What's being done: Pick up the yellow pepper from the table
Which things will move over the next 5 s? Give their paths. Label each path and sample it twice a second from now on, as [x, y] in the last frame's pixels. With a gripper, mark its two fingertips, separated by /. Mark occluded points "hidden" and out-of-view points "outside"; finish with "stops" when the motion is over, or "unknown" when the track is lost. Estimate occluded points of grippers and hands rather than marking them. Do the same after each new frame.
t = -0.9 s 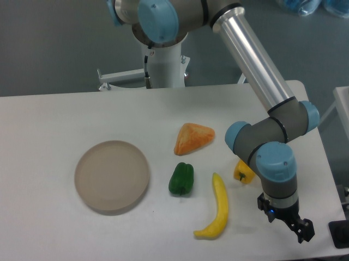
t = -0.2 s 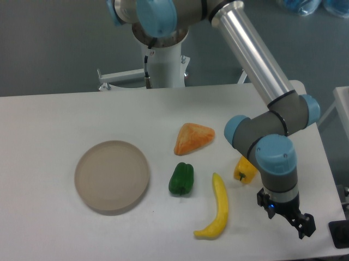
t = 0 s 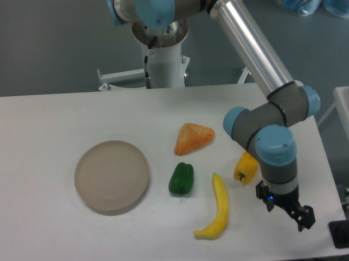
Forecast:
yellow pepper: [246, 167] [246, 167] [246, 167] [246, 167] [246, 167] [246, 167] [246, 167] [246, 167] [251, 168] [257, 170] [261, 172]
gripper: [302, 228]/[272, 210] [304, 188]/[274, 172] [309, 154]/[278, 140] [305, 146]/[275, 132] [283, 151]/[256, 136] [270, 160]/[242, 149] [265, 162]/[238, 151] [262, 164]/[235, 153] [255, 165]/[243, 161] [262, 167]/[250, 162] [271, 167]/[257, 161]

